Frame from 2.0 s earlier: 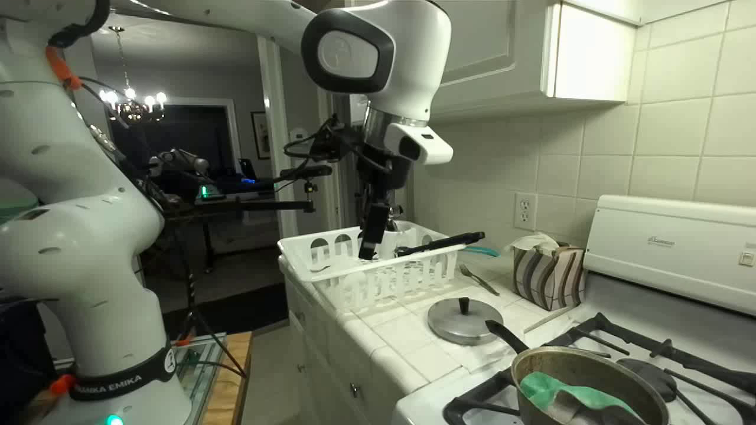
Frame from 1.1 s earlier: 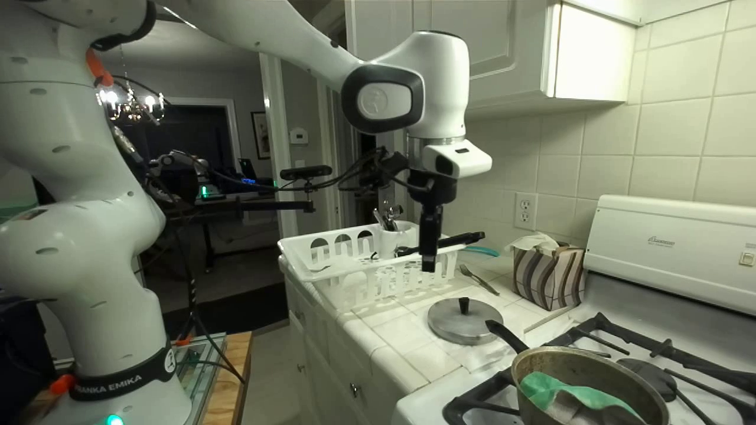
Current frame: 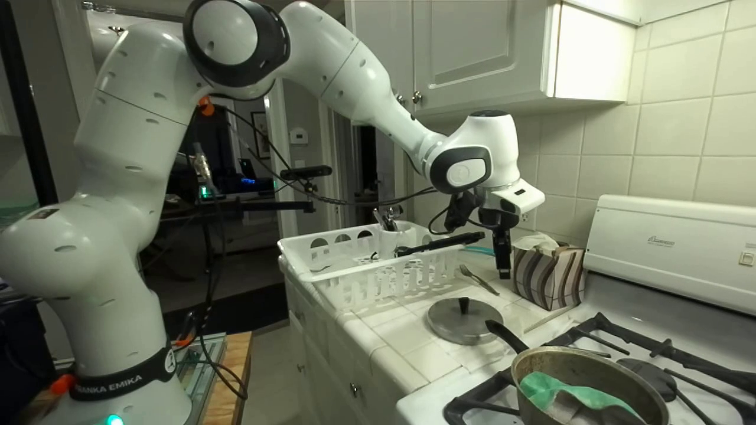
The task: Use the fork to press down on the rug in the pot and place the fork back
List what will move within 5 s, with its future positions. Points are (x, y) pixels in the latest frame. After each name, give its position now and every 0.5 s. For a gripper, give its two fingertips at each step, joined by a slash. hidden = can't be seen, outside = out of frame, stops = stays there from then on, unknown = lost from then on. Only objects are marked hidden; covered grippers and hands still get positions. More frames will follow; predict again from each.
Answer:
gripper: (505, 278)/(504, 255) (506, 287)/(506, 263) (503, 278)/(502, 254) (485, 276)/(488, 253) (488, 279)/(494, 256) (488, 285)/(500, 266) (480, 280)/(491, 268) (473, 283)/(485, 272) (480, 288)/(488, 282) (483, 284)/(485, 282) (480, 282)/(481, 281)

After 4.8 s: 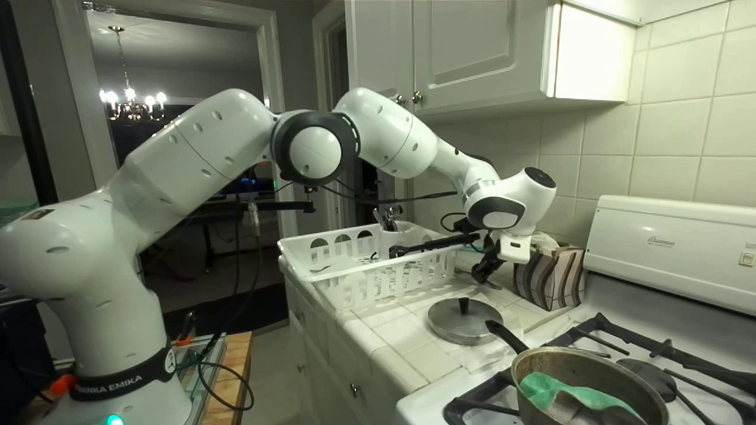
metal fork: (477, 277) (488, 264) (493, 257) (498, 246) (499, 237) (494, 226) (464, 226) (457, 229) (449, 233) (434, 237) (423, 243)
gripper: (479, 283)/(481, 282) (494, 269)/(496, 267) (498, 258)/(500, 256) (506, 250)/(508, 248) (502, 237)/(503, 235) (499, 223)/(501, 222) (469, 219)/(471, 218) (451, 201)/(454, 200) (454, 219)/(458, 218) (437, 223)/(441, 222) (415, 222)/(420, 222)

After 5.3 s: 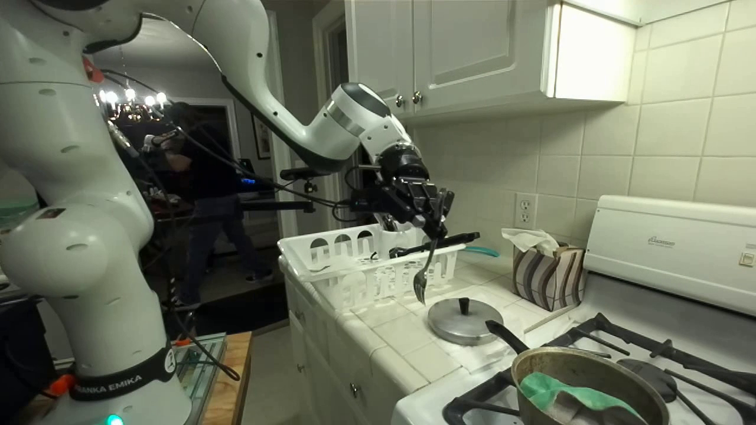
metal fork: (432, 249) (484, 255) (498, 255) (547, 261) (559, 296) (571, 332) (586, 356) (606, 363) (625, 371) (643, 372) (661, 374)
gripper: (440, 234)/(445, 234) (498, 243)/(502, 243) (513, 239)/(517, 239) (562, 246)/(564, 245) (578, 267)/(578, 265) (581, 323)/(582, 320) (599, 360)/(600, 356) (603, 373)/(605, 369) (645, 363)/(646, 359) (675, 392)/(677, 388) (687, 371)/(688, 368)

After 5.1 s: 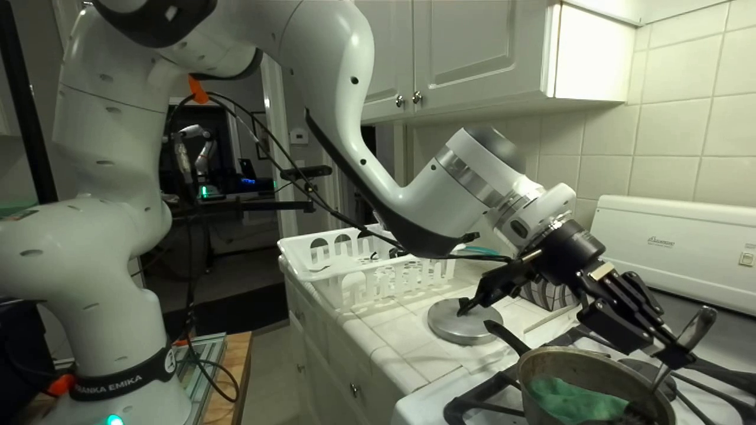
metal fork: (664, 374) (625, 333) (614, 326) (617, 338) (619, 349) (625, 351) (632, 351) (639, 351) (641, 364) (608, 319) (582, 301)
gripper: (685, 365)/(687, 362) (646, 317)/(648, 315) (617, 315)/(619, 313) (628, 335)/(630, 333) (640, 353)/(641, 351) (644, 306)/(645, 304) (652, 305)/(653, 303) (655, 339)/(656, 337) (658, 353)/(659, 351) (622, 321)/(624, 320) (591, 287)/(593, 286)

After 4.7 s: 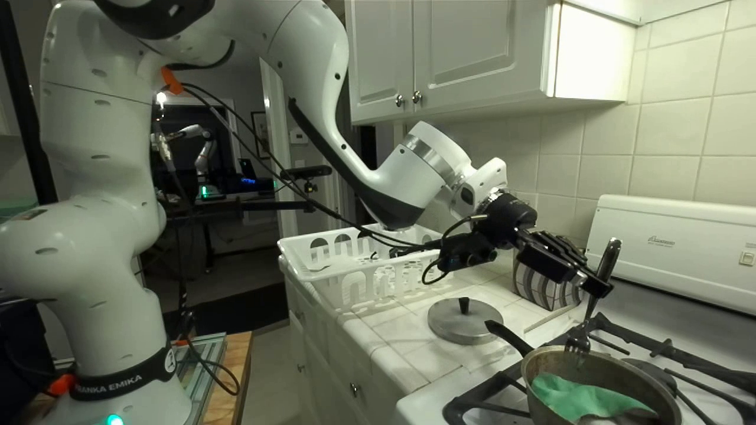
metal fork: (593, 299) (572, 304) (566, 327) (571, 296) (577, 265) (573, 242) (533, 246) (482, 300) (441, 310) (442, 310) (448, 314)
gripper: (607, 293)/(608, 291) (586, 291)/(588, 290) (580, 317)/(581, 316) (586, 328)/(588, 327) (602, 290)/(604, 289) (584, 224)/(586, 223) (542, 235)/(543, 233) (497, 311)/(497, 309) (447, 312)/(447, 310) (458, 311)/(457, 310) (464, 318)/(463, 317)

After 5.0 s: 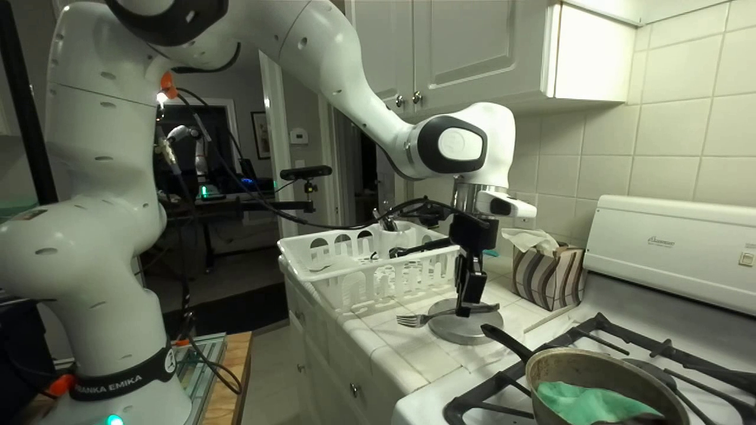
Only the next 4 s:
metal fork: (448, 314) (436, 316) (432, 316) (434, 318) (437, 323) (442, 333) (447, 338) stops
gripper: (464, 318)/(463, 317) (450, 320)/(449, 318) (448, 319)/(447, 318) (448, 320)/(447, 319) (453, 323)/(452, 323) (454, 327)/(453, 326) (460, 328)/(454, 323) (479, 303)/(470, 298) (467, 289)/(462, 278)

